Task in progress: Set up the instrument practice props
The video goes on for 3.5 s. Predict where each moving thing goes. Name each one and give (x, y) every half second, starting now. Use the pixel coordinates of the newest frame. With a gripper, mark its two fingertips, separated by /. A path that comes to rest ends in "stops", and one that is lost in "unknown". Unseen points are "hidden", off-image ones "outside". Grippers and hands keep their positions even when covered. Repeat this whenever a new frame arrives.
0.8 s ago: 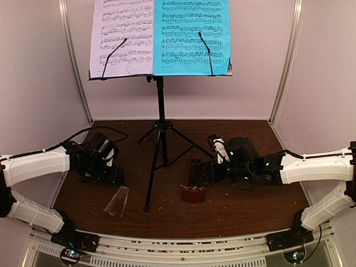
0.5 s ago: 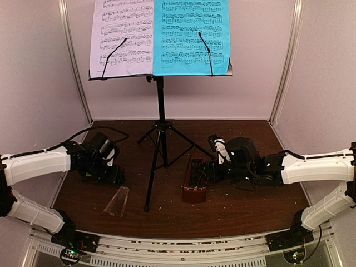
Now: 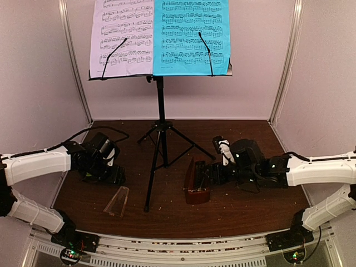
robot's left gripper: (109, 178)/(124, 180) (109, 171)/(126, 172) (112, 167)/(127, 169) (114, 166)/(127, 168) (114, 167)/(128, 170) (116, 160)/(130, 164) (117, 145)/(133, 150) (130, 146)/(147, 153)
robot's right gripper: (201, 171)/(214, 167) (208, 171)/(221, 168) (213, 167)/(226, 165) (218, 167)/(232, 166) (224, 168)/(242, 169) (233, 151)/(251, 155) (243, 134)/(261, 138) (236, 137)/(252, 138)

